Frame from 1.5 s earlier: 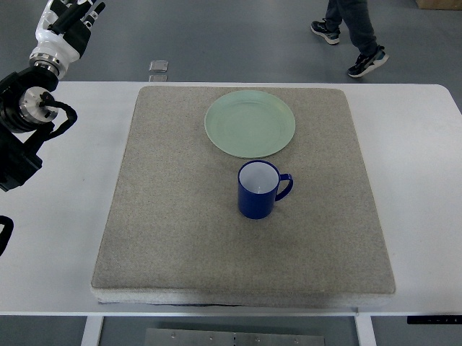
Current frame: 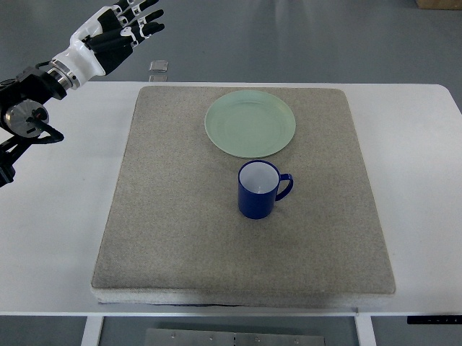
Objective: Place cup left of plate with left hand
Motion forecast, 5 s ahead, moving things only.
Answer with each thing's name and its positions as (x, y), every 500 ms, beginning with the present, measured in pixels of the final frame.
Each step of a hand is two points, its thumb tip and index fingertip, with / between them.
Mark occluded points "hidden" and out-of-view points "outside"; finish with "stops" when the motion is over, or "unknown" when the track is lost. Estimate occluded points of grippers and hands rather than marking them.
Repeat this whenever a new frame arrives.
black and white robot hand: (164, 27)/(149, 0) (175, 80)/(173, 46) (187, 133)/(197, 92) (198, 186)/(220, 137) (215, 193)/(239, 144) (227, 199)/(252, 149) (232, 203)/(257, 153) (237, 206)/(262, 156) (246, 204)/(269, 154) (255, 206)/(276, 156) (258, 209)/(279, 161)

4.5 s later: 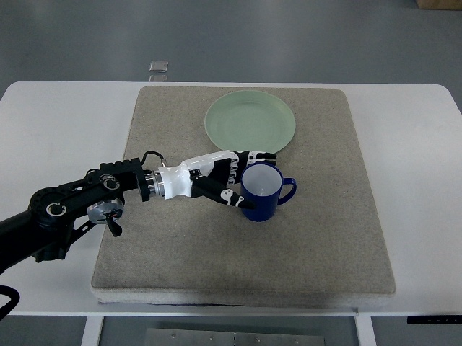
blue mug with white interior: (263, 192) (263, 192) (236, 155) (209, 119) (182, 84) (151, 82) (155, 97) (158, 99) (159, 103) stops
black and white robot hand: (256, 206)/(276, 156) (258, 208)/(279, 161) (236, 165)/(248, 124) (215, 122)/(217, 88) (193, 81)/(186, 52) (164, 80)/(152, 52) (168, 94)/(156, 68) (172, 97)/(157, 68) (174, 101)/(153, 64) (168, 90)/(141, 50) (133, 43)/(101, 15)

